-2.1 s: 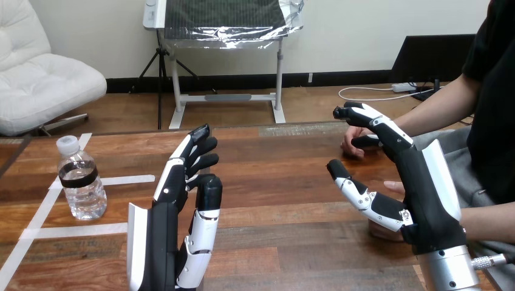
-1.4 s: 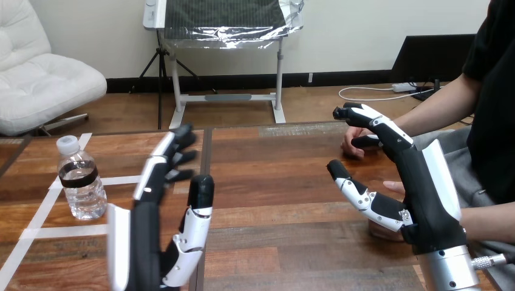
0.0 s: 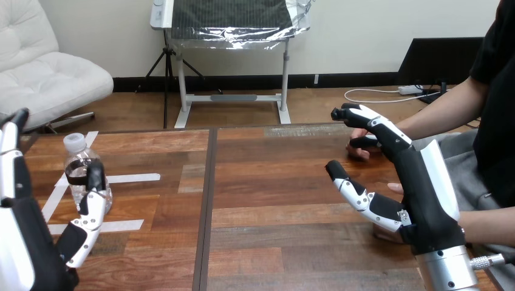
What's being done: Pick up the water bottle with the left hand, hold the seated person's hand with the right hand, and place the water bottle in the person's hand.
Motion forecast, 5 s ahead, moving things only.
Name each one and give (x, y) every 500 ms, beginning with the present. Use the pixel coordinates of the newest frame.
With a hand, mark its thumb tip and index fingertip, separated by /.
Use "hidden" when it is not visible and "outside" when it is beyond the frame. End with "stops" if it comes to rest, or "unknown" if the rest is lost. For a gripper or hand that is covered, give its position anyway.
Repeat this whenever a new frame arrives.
left robot hand: (95, 163)/(25, 112) (106, 169)/(42, 113) (108, 156)/(59, 106) (114, 150)/(70, 105) (122, 147)/(81, 106) (126, 143)/(87, 105) (125, 140)/(88, 104) (125, 141)/(89, 107) (118, 145)/(82, 115) (111, 148)/(71, 122) (107, 148)/(67, 125)

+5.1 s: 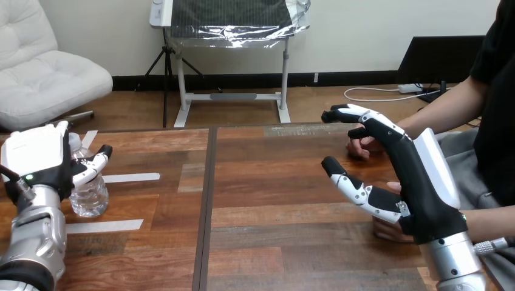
clear water bottle with black label: (85, 177) (85, 177) (87, 176) (90, 176) (93, 176) (97, 175) (98, 175) (98, 175) (97, 175) (94, 176) (90, 177)
left robot hand: (107, 148)/(67, 125) (107, 148)/(68, 125) (111, 148)/(72, 124) (118, 148)/(80, 123) (127, 149)/(90, 122) (136, 149)/(99, 122) (139, 150)/(104, 121) (137, 149)/(103, 121) (135, 148)/(99, 121) (129, 146)/(96, 123) (121, 147)/(87, 123)

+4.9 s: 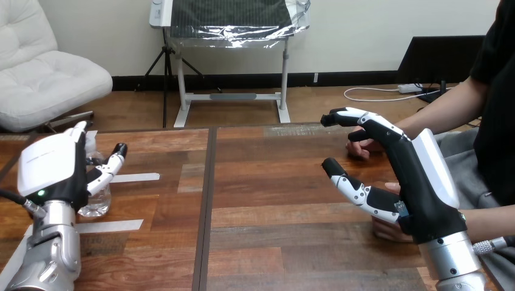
clear water bottle with black label: (91, 176) (84, 180) (83, 181) (83, 181) (82, 181) (82, 181) (82, 181) (82, 181) (83, 181) (98, 177) (103, 174)
left robot hand: (122, 146)/(89, 122) (110, 148)/(70, 125) (107, 149)/(67, 125) (107, 147)/(66, 125) (106, 145)/(65, 125) (101, 136)/(64, 124) (93, 126)/(64, 123) (89, 126)/(62, 125) (87, 128)/(59, 129) (99, 161)/(75, 173) (98, 160)/(79, 170)

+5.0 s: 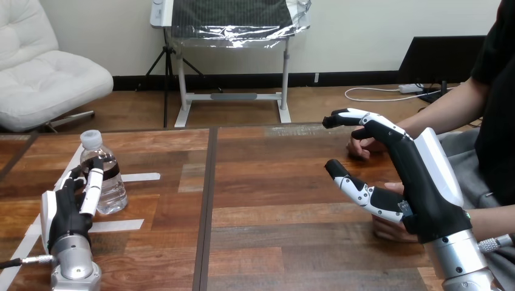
clear water bottle with black label: (103, 174) (103, 174) (104, 173) (106, 173) (109, 172) (113, 172) (118, 171) (126, 171) (134, 170) (138, 170) (140, 170)
left robot hand: (98, 160)/(79, 170) (99, 160)/(80, 169) (104, 159)/(83, 168) (109, 160)/(86, 167) (121, 166)/(88, 169) (134, 173)/(90, 170) (138, 177)/(94, 168) (143, 176)/(102, 164) (150, 173)/(110, 159) (153, 172)/(114, 159) (153, 175)/(116, 163)

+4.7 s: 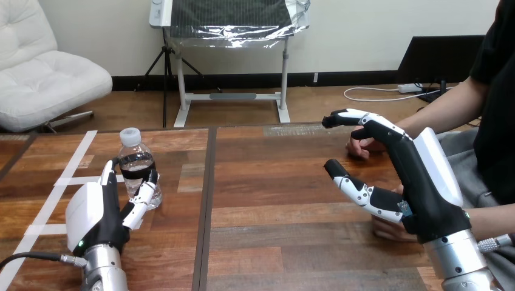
clear water bottle with black label: (139, 170) (140, 170) (141, 170) (147, 169) (157, 168) (166, 168) (172, 167) (177, 166) stops
left robot hand: (153, 173)/(115, 160) (153, 177)/(117, 165) (154, 177)/(119, 166) (160, 176)/(125, 164) (168, 176)/(136, 163) (177, 178)/(145, 164) (183, 178)/(151, 162) (187, 175)/(154, 159) (185, 175)/(147, 154) (178, 178)/(132, 148) (167, 176)/(118, 149)

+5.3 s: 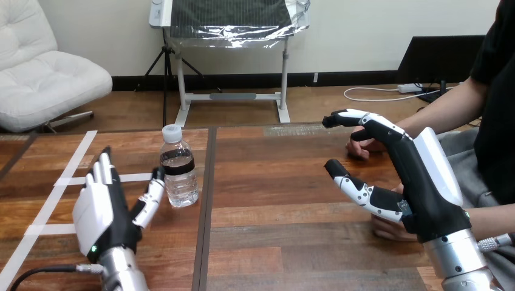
left robot hand: (159, 170)/(108, 149) (169, 170)/(114, 154) (178, 170)/(120, 158) (186, 169)/(130, 157) (195, 168)/(141, 156) (202, 169)/(149, 154) (207, 172)/(152, 151) (209, 170)/(159, 146) (207, 163)/(162, 140) (204, 160)/(166, 141) (204, 159)/(167, 142)

